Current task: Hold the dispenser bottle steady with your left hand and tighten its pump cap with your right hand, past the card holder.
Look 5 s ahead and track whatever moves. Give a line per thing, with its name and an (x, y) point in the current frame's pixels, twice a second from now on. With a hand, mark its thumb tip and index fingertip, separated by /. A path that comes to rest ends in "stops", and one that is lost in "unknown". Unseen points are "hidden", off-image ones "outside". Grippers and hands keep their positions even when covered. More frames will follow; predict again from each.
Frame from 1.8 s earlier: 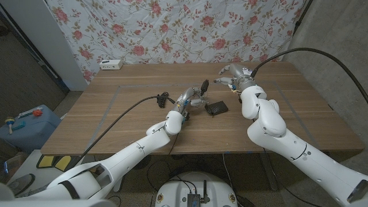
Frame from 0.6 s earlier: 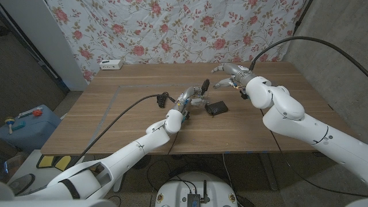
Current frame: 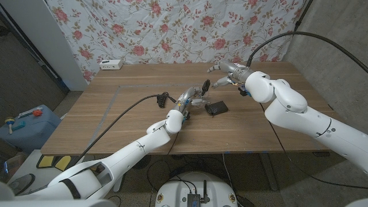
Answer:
right hand: (212, 87)/(207, 72) (210, 88)/(205, 74) (210, 89)/(205, 77) (210, 90)/(204, 79) (210, 92)/(204, 81) (209, 92)/(205, 82) (208, 91)/(207, 83) (204, 91)/(207, 82) (202, 90)/(207, 81) (201, 89)/(209, 80) (200, 87)/(209, 79)

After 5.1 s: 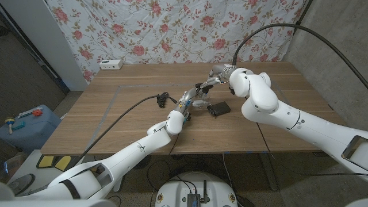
robot's right hand: (202, 86) (203, 84) (204, 83) (204, 83) (205, 84) (205, 85) (206, 84) (205, 84) (203, 83) (205, 80) (206, 77)

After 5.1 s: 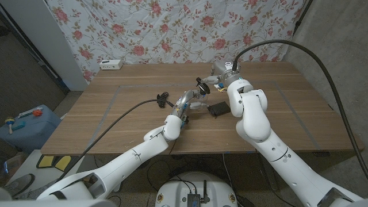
robot's right hand: (205, 77) (206, 78) (203, 81) (202, 82) (202, 82) (202, 83) (202, 84) (202, 84) (204, 83) (208, 78) (209, 78)

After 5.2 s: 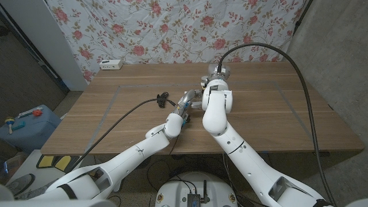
right hand: (201, 79)/(210, 75) (200, 78)/(210, 74) (197, 77)/(210, 73) (197, 78)/(211, 72) (200, 78)/(213, 71) (203, 79)/(213, 71) (206, 82)/(212, 70) (209, 83)/(210, 68) (211, 84)/(208, 67) (212, 84)/(206, 68) (212, 84)/(204, 69)

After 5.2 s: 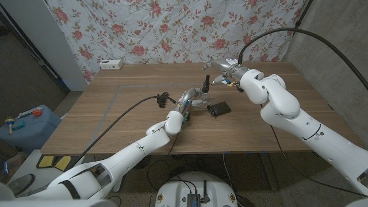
right hand: (212, 84)/(203, 70) (212, 85)/(202, 72) (212, 86)/(203, 75) (212, 88)/(203, 77) (212, 89)/(204, 79) (210, 91)/(204, 80) (208, 92)/(204, 81) (206, 92)/(204, 81) (205, 91)/(204, 81) (203, 91)/(206, 80) (201, 89)/(207, 79)

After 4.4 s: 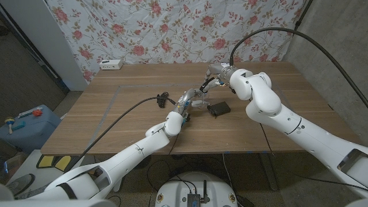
right hand: (203, 91)/(206, 81) (201, 90)/(207, 79) (200, 88)/(208, 79) (199, 87)/(208, 78) (199, 86)/(207, 77) (199, 85)/(206, 77) stops

